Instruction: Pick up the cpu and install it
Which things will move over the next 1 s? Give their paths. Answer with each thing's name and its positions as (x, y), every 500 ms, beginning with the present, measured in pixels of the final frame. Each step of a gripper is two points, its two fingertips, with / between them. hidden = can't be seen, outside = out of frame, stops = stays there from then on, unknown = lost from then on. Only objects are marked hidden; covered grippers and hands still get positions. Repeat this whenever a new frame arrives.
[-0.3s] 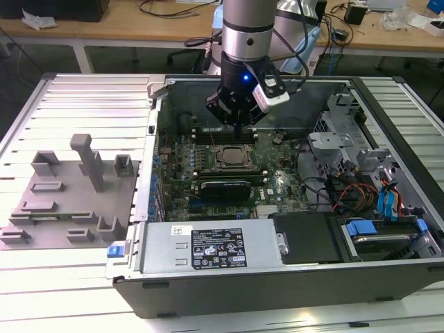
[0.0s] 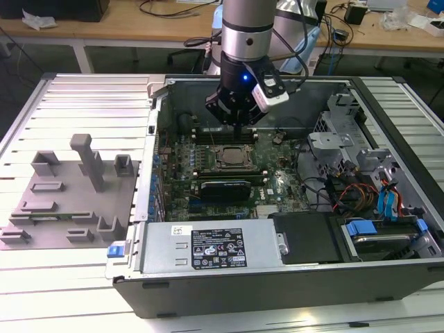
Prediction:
gripper: (236, 139)/(235, 139) (231, 139)/(231, 139) (226, 139)/(226, 139)

